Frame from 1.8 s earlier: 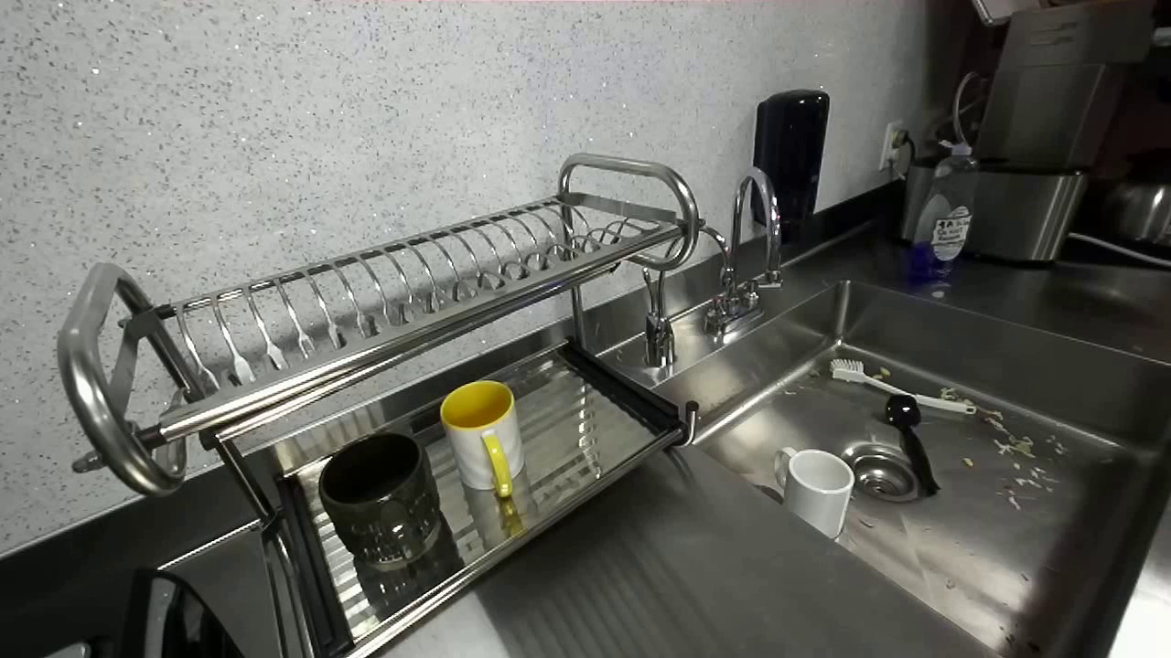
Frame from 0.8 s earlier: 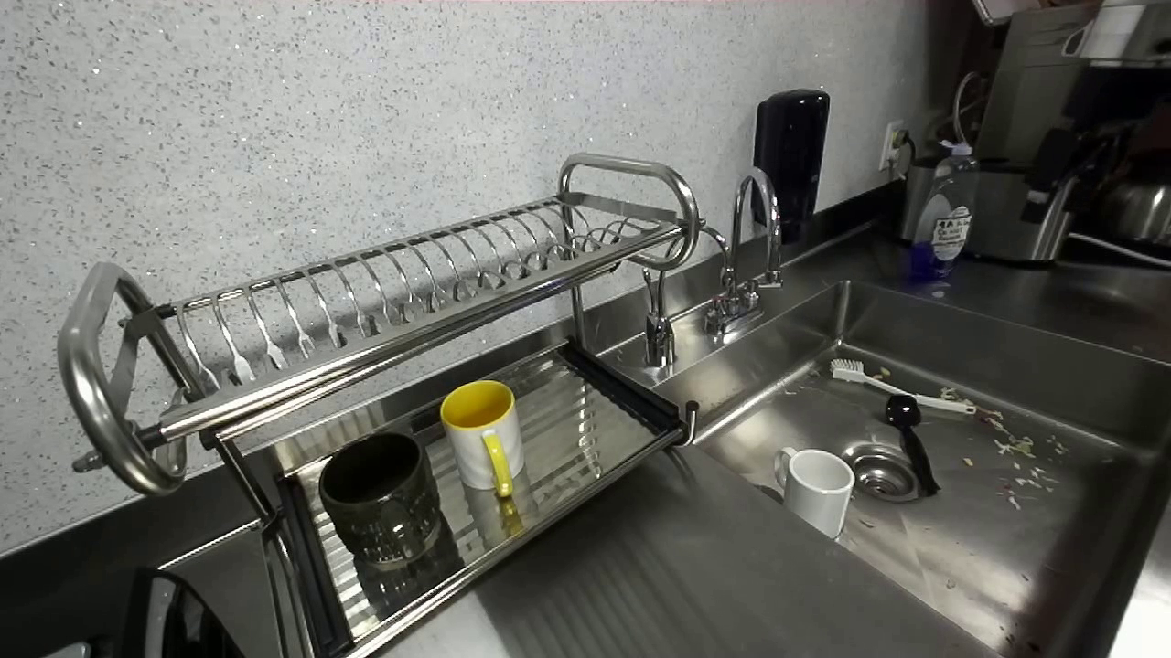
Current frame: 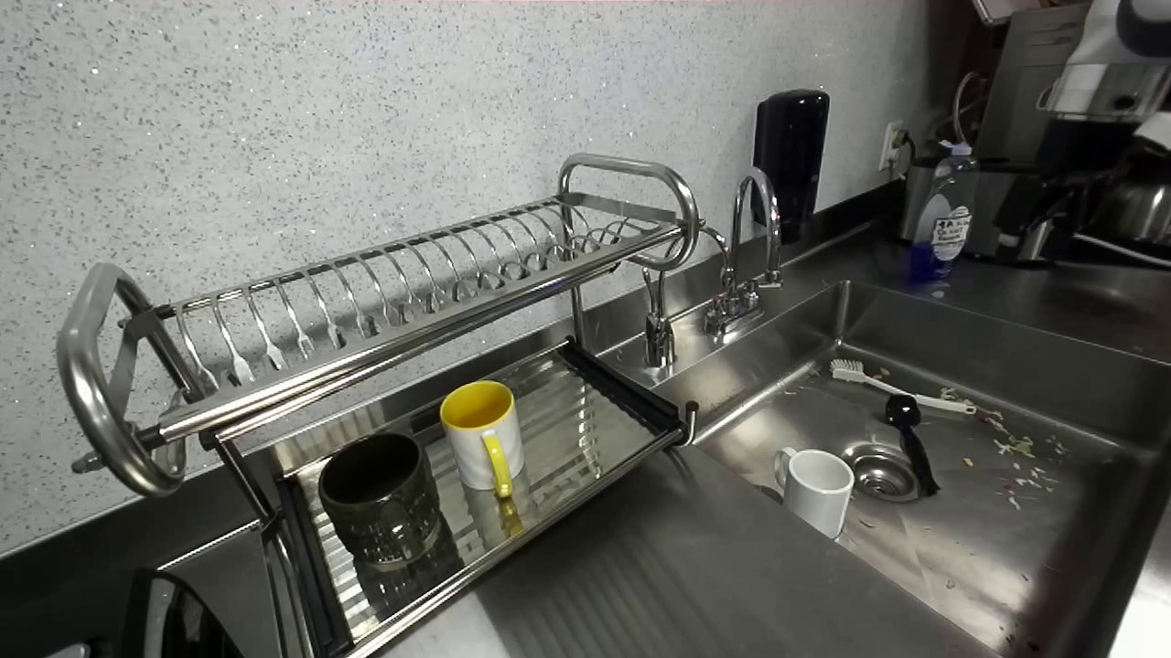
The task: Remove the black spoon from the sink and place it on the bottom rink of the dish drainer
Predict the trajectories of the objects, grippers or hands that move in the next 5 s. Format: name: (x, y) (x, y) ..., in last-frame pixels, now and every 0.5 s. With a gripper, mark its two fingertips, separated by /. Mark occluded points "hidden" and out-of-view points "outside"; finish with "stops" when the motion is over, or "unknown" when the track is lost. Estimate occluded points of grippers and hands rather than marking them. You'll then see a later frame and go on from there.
black spoon: (911, 439) (911, 439) (911, 439) (911, 439) (911, 439) (911, 439) (911, 439) (908, 439) (904, 439) (915, 436) (966, 424)
gripper: (1044, 258)/(1003, 264) (995, 352)/(944, 354) (1000, 398)/(944, 401) (1001, 416)/(943, 416) (998, 456)/(937, 451) (989, 475)/(928, 469) (969, 482)/(911, 478) (955, 485)/(911, 483) (931, 483)/(916, 482) (944, 486)/(929, 486) (1029, 474)/(1014, 477)

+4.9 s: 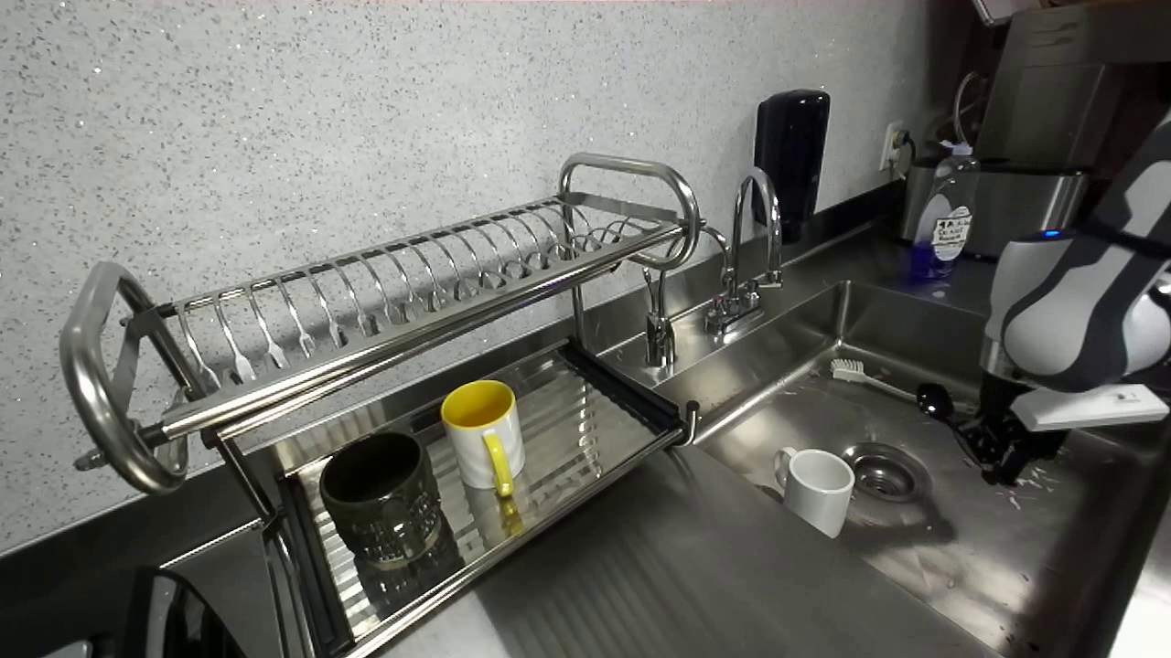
black spoon: (955, 428) (986, 419) (993, 421) (985, 419) (941, 404) (886, 390) (873, 397) (801, 407) (714, 420) (652, 413) (633, 410)
gripper: (1005, 478)/(989, 479) (1078, 464)/(1067, 470) (1098, 464)/(1090, 473) (1085, 472)/(1081, 481) (1057, 419)/(1059, 430) (989, 417)/(992, 427) (983, 416)/(985, 426) (910, 414)/(910, 425) (800, 439)/(795, 451) (732, 439)/(725, 449) (717, 438)/(710, 449)

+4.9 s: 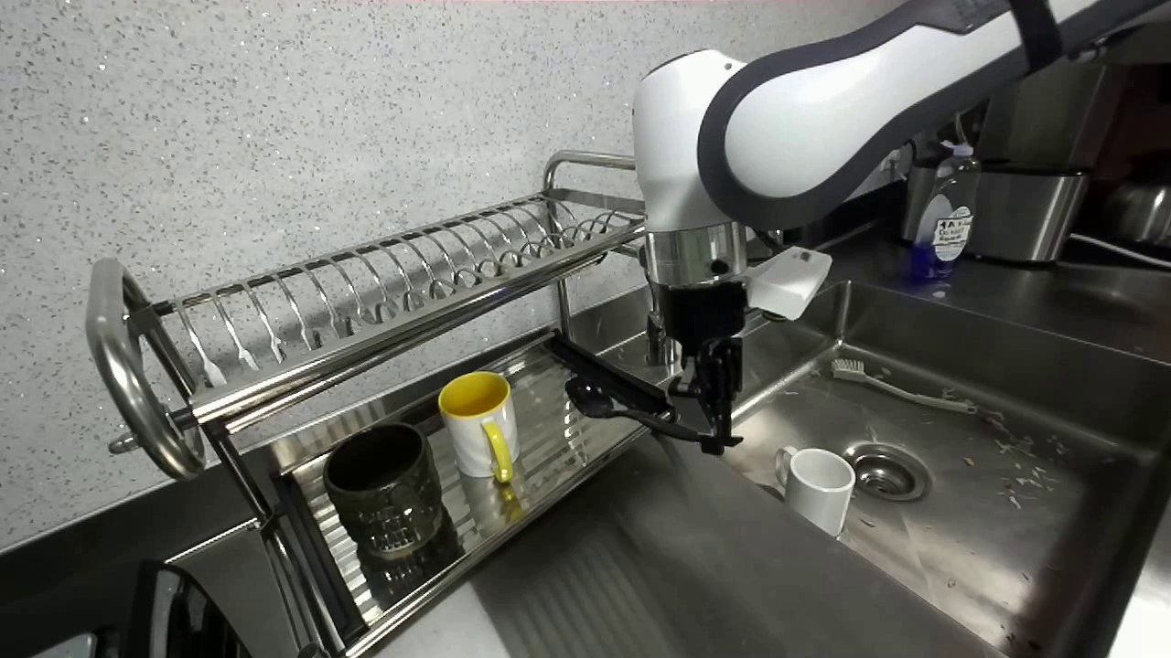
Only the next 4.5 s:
black spoon: (635, 413) (624, 392) (624, 386) (618, 380) (612, 373) (608, 385) (610, 403) stops
gripper: (719, 441)/(712, 452) (704, 428)/(697, 439) (700, 431)/(693, 443) (698, 414)/(690, 425) (684, 403)/(676, 413) (678, 423)/(670, 434) (678, 416)/(657, 445) (706, 376)/(674, 421) (796, 329)/(766, 372) (914, 299)/(887, 343)

